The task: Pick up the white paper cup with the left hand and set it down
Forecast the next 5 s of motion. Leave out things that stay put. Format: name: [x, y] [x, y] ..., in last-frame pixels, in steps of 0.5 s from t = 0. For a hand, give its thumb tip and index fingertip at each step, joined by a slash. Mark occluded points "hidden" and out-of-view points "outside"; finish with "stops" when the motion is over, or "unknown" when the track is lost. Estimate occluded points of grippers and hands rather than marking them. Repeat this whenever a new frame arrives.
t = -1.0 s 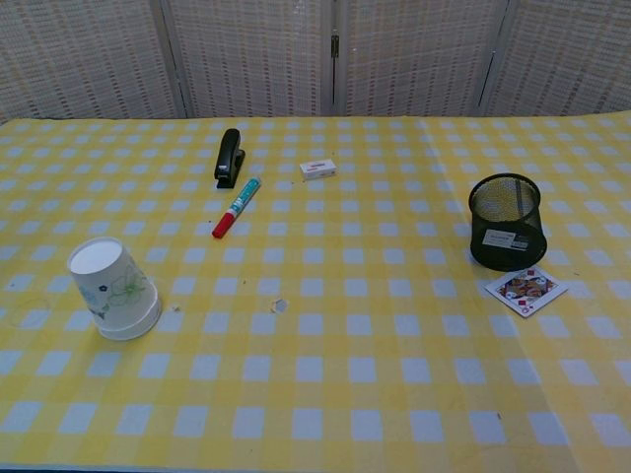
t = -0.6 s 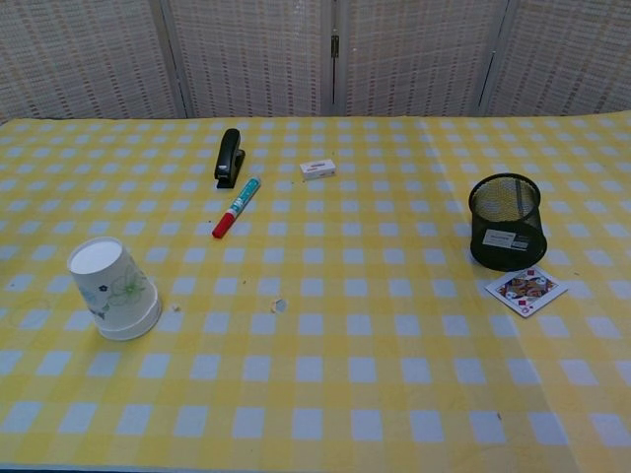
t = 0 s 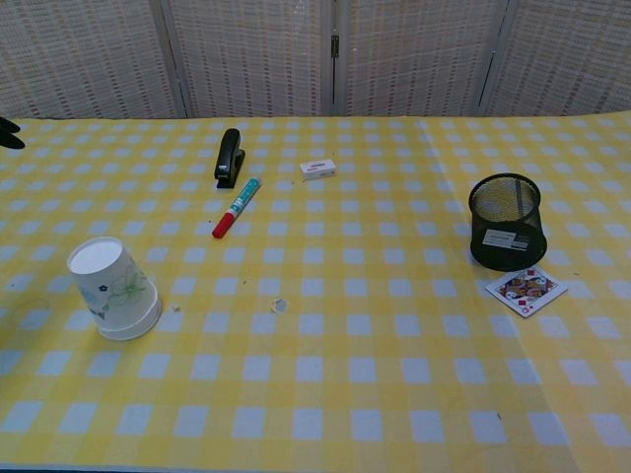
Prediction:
white paper cup with green flower: [112, 284] [112, 284] [112, 284] [112, 284] [112, 284] [113, 283] [115, 280] [106, 253] [94, 241] [88, 221] [96, 220]
white paper cup with blue flowers: [117, 294] [117, 294] [117, 294] [117, 294] [117, 294] [118, 293] [121, 290] [113, 264] [99, 252] [95, 233] [107, 239]
black and silver robot hand: [0, 241]/[24, 147] [26, 285]/[118, 189] [74, 289]/[154, 223] [83, 286]/[152, 234] [81, 280]/[140, 241] [79, 278]/[134, 240] [82, 272]/[130, 239] [72, 245]/[120, 212] [62, 235]/[103, 200] [52, 210]/[71, 170] [59, 209]/[71, 178]

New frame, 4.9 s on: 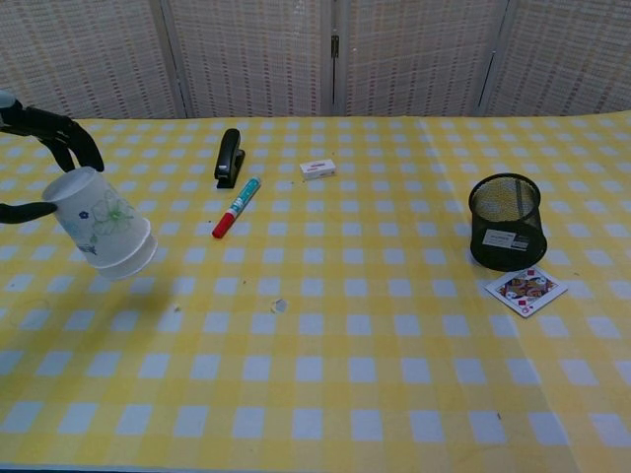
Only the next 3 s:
white paper cup with green flower: [96, 218] [99, 230] [53, 193] [40, 242] [49, 266] [59, 273] [60, 274]
white paper cup with blue flowers: [104, 231] [122, 273] stops
black and silver robot hand: [57, 207]/[73, 174] [66, 219]/[62, 194] [11, 181]/[11, 153] [6, 235]/[4, 204] [23, 261]/[21, 225] [27, 259]/[36, 220] [0, 222]/[10, 173]

